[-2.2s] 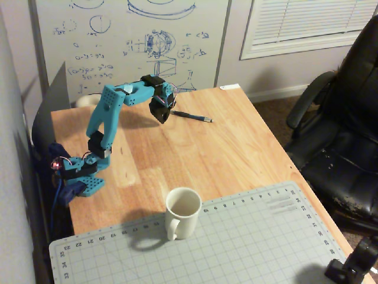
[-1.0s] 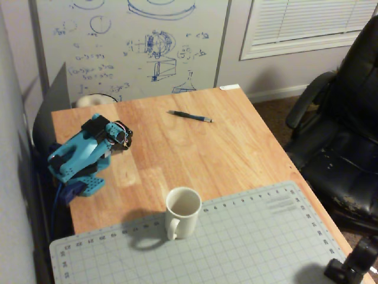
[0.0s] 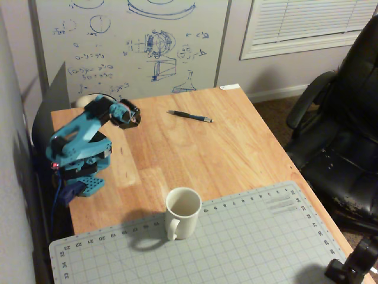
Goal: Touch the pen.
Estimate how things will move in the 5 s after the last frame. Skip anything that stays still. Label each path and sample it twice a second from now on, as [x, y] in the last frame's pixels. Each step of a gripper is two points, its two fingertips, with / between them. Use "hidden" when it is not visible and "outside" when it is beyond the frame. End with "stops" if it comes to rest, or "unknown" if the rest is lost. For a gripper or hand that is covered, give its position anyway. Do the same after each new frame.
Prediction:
dark blue pen: [191, 117] [191, 117] [191, 117] [191, 117] [191, 117] [191, 117] [191, 117] [191, 117] [184, 119] [176, 119] [171, 117]
black robot gripper: [135, 127]/[138, 124] [147, 119]/[149, 116] [160, 117]/[163, 114] [174, 116]/[177, 114] [184, 115]/[188, 113] [185, 115]/[189, 113] [186, 115]/[190, 112] [185, 116]/[188, 113] [182, 118]/[185, 116] [175, 119]/[178, 117] [168, 119]/[170, 117]

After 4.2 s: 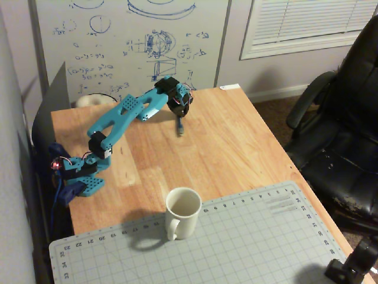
dark blue pen: [180, 121] [174, 118] [169, 116] [163, 114] stops
black robot gripper: [180, 118]/[183, 117] [172, 119]/[175, 117] [164, 119]/[167, 117] [157, 120]/[159, 118] stops

